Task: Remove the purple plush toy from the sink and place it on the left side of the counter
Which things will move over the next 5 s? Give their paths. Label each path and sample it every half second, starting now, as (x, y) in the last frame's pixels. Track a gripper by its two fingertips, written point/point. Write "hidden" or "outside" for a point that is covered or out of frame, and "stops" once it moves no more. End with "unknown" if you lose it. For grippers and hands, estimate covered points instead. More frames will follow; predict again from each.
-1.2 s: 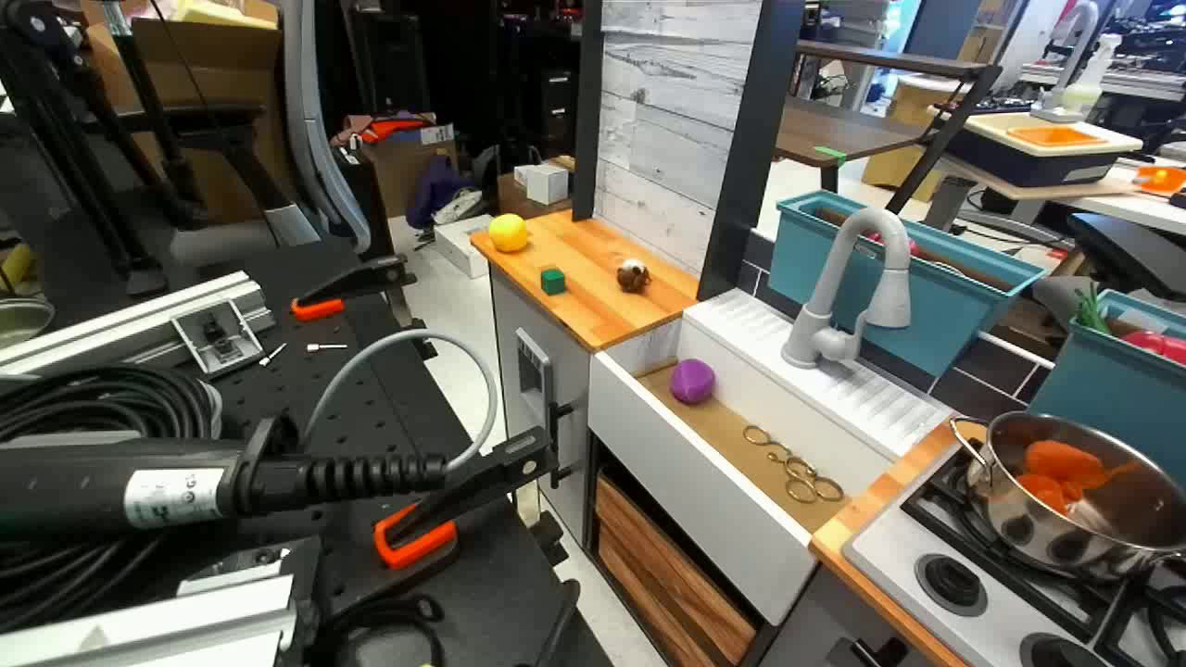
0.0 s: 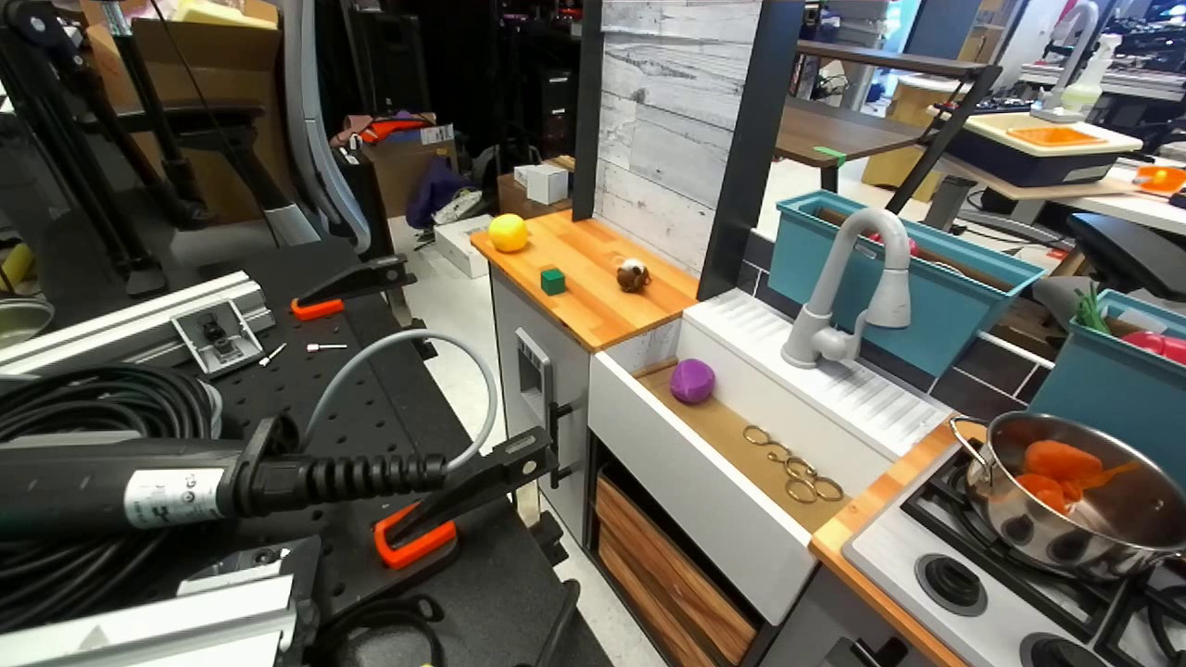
purple plush toy: (691, 382) (691, 382) (691, 382) (691, 382) (691, 382) (691, 382) (688, 379) (685, 377) (682, 372) (686, 357) (689, 342)
black robot gripper: outside outside (615, 80)/(617, 67) (663, 213)/(658, 191) (717, 367)/(706, 335) (700, 403)/(690, 370) (698, 400)/(686, 369) (697, 394)/(682, 366) (696, 386)/(679, 361) (694, 367)/(683, 347) (691, 347)/(688, 332)

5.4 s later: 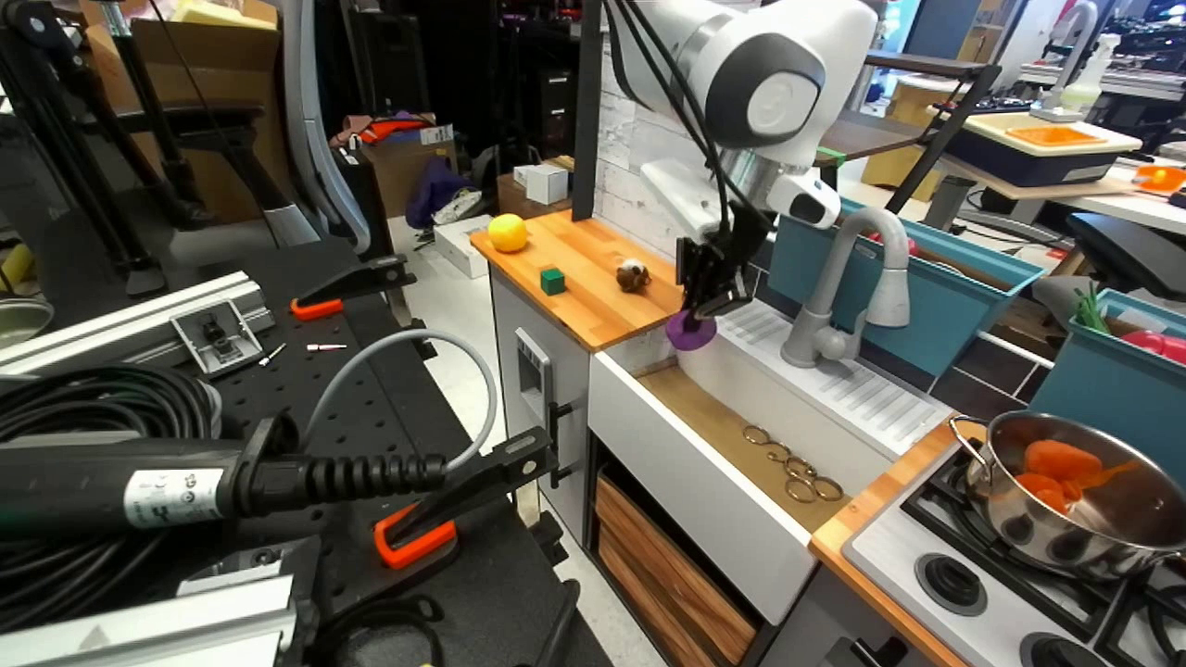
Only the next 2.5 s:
purple plush toy: (691, 330) (639, 305) (587, 279) (586, 298) (601, 298) (602, 296)
black robot gripper: (689, 332)/(691, 321) (637, 306)/(640, 295) (585, 281)/(589, 270) (584, 301)/(586, 289) (600, 303)/(599, 289) (606, 308)/(593, 283)

